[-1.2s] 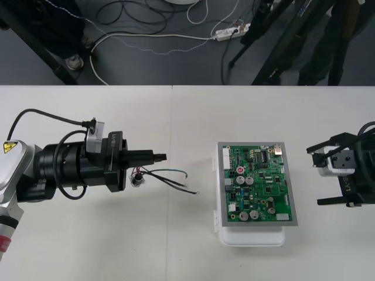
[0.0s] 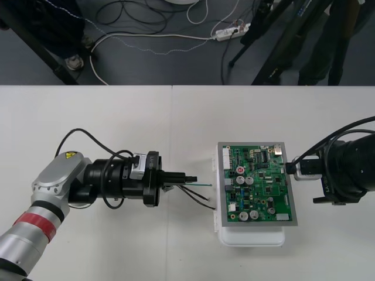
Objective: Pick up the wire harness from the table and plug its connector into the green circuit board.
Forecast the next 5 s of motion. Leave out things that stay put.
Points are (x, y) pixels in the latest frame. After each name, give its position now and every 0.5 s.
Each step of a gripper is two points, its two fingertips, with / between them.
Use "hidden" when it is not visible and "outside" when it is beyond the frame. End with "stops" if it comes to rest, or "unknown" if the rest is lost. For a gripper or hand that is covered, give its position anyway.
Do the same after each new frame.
wire harness with black connector: (187, 190) (193, 194) (198, 194) (200, 195) (201, 196) stops
robot's left gripper: (186, 181)/(186, 179) (196, 183)/(196, 182) (206, 185)/(207, 184) (211, 185)/(211, 184) (212, 187)/(212, 185) (213, 189)/(213, 188) (213, 189)/(213, 188) (216, 189)/(216, 187) (217, 188)/(217, 187) stops
robot's right gripper: (321, 195)/(313, 156) (311, 199)/(303, 161) (304, 197)/(298, 160) (296, 200)/(289, 163) stops

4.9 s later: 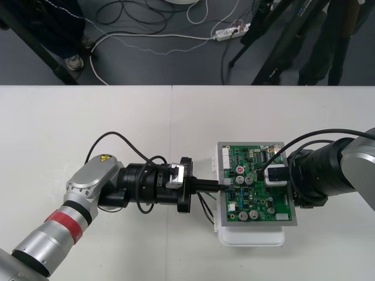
robot's left gripper: (218, 188)/(219, 187) (218, 196)/(218, 163) (191, 191)/(193, 155) (159, 163)/(161, 127) (124, 133)/(127, 92) (113, 127)/(118, 82) (114, 126)/(119, 79) stops
robot's right gripper: (295, 200)/(289, 163) (298, 200)/(290, 163) (316, 197)/(304, 161) (325, 174)/(316, 133) (320, 173)/(309, 125) (315, 182)/(299, 126) (310, 192)/(294, 129) (302, 200)/(289, 138) stops

